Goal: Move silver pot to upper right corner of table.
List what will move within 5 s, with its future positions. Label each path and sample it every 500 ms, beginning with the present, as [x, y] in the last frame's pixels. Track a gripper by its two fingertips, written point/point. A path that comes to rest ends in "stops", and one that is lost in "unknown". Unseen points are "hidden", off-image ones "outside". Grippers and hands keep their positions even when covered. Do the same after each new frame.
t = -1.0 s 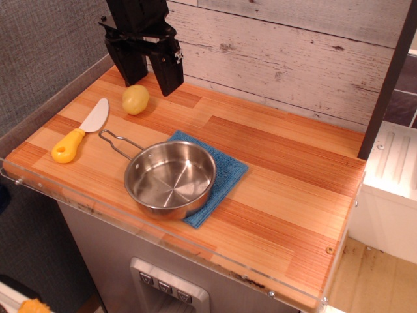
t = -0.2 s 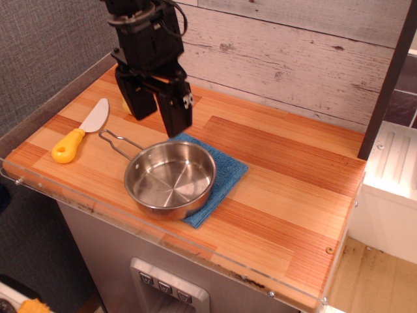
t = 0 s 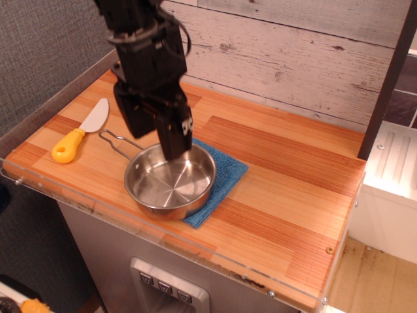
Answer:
silver pot: [169, 179] [169, 179] [173, 183] [177, 183] [158, 164] [228, 138] [290, 123] [285, 133] [284, 134] [282, 136] [281, 136]
blue folded cloth: [188, 178] [188, 178] [192, 181] [198, 184] [190, 179] stops
black robot gripper: [143, 135]/[175, 156] [174, 188]/[206, 218] [196, 206]/[223, 241] [200, 211]/[211, 221] [179, 179]/[188, 187] [252, 151]/[262, 159] [315, 136]/[326, 142] [308, 154]/[318, 162] [302, 158]/[316, 169] [288, 137]/[322, 149] [257, 81]/[297, 91]

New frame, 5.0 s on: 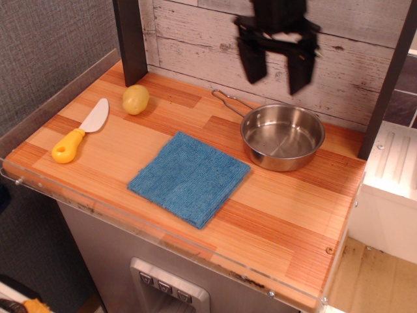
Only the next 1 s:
black robot gripper: [257, 81]/[297, 91] [151, 72]/[196, 86] [130, 79]/[168, 91]

